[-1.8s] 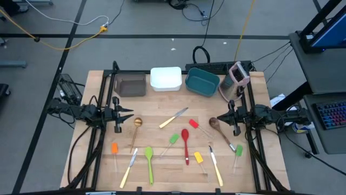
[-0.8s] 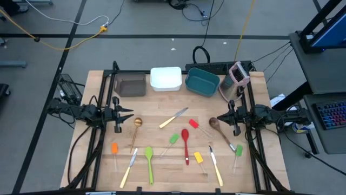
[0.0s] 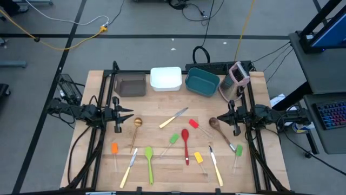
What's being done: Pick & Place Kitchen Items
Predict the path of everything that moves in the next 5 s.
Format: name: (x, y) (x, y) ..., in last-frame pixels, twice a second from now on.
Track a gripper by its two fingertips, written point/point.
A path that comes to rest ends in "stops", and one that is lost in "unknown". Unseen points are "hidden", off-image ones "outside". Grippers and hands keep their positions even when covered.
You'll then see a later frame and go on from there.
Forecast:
robot's left gripper: (134, 111)/(134, 115) (134, 111)/(134, 115) (134, 111)/(134, 115) (134, 111)/(134, 115) (131, 105)/(131, 108) (135, 103)/(135, 106) (157, 109)/(158, 114) (166, 111)/(168, 117) (170, 116)/(172, 122) (168, 119)/(171, 124) (167, 119)/(169, 124)
robot's right gripper: (217, 119)/(217, 119) (217, 119)/(217, 119) (218, 117)/(218, 117) (220, 112)/(220, 111) (216, 109)/(217, 106) (213, 109)/(215, 104) stops

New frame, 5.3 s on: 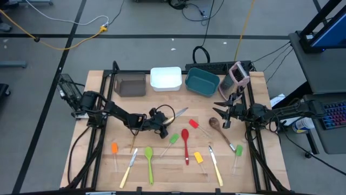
cream-handled knife: (174, 118) (173, 115) (170, 112) (163, 101) (148, 89) (134, 83) (130, 82) hidden hidden hidden hidden
robot's left gripper: (166, 119)/(169, 124) (166, 118)/(167, 120) (166, 114)/(167, 115) (157, 104)/(158, 106) (143, 92)/(145, 94) (125, 87)/(126, 89) (120, 89)/(121, 91) (127, 87)/(128, 89) (124, 86)/(125, 88) (130, 82)/(130, 84) (129, 80)/(130, 82)

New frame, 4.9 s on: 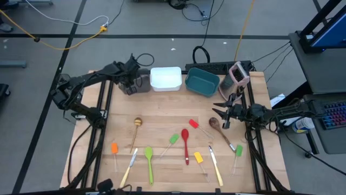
robot's left gripper: (129, 80)/(130, 82) (128, 82)/(129, 84) (129, 81)/(130, 83) (129, 81)/(130, 83) (129, 82)/(130, 84) (126, 84)/(128, 87) (127, 82)/(129, 85) (137, 91)/(139, 94) (142, 112)/(145, 115) (136, 137)/(138, 139) (125, 152)/(128, 155)
robot's right gripper: (212, 109)/(213, 105) (212, 109)/(213, 105) (212, 109)/(213, 105) (212, 109)/(213, 105) (212, 109)/(213, 105) (212, 109)/(213, 105) (212, 109)/(213, 105) (213, 109)/(214, 105) (212, 109)/(213, 104) (207, 111)/(208, 105) (197, 109)/(198, 104)

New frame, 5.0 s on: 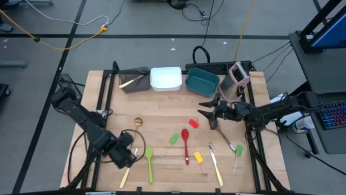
cream-handled knife: (129, 168) (129, 168) (129, 168) (129, 169) (129, 169) (131, 166) (133, 157) (135, 143) (136, 130) (137, 118) (136, 108)
robot's left gripper: (125, 152)/(128, 155) (124, 169)/(127, 172) (125, 171)/(129, 173) (124, 172)/(127, 175) (125, 173)/(126, 174) (127, 170)/(127, 171) (127, 160)/(128, 161) (127, 147)/(128, 147) (128, 134)/(129, 135) (132, 121)/(132, 122) (132, 111)/(133, 112)

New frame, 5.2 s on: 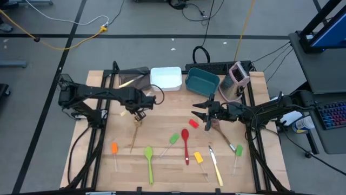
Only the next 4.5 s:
cream-handled knife: (136, 103) (132, 95) (128, 89) (132, 79) (132, 80) (133, 81) (134, 83) (135, 81) stops
robot's left gripper: (130, 107)/(130, 108) (125, 99)/(126, 100) (122, 94)/(122, 95) (128, 80)/(128, 81) (128, 83)/(128, 84) (128, 85)/(129, 85) (130, 86)/(130, 87) (132, 85)/(133, 86) (131, 81)/(132, 83) (130, 78)/(132, 81)

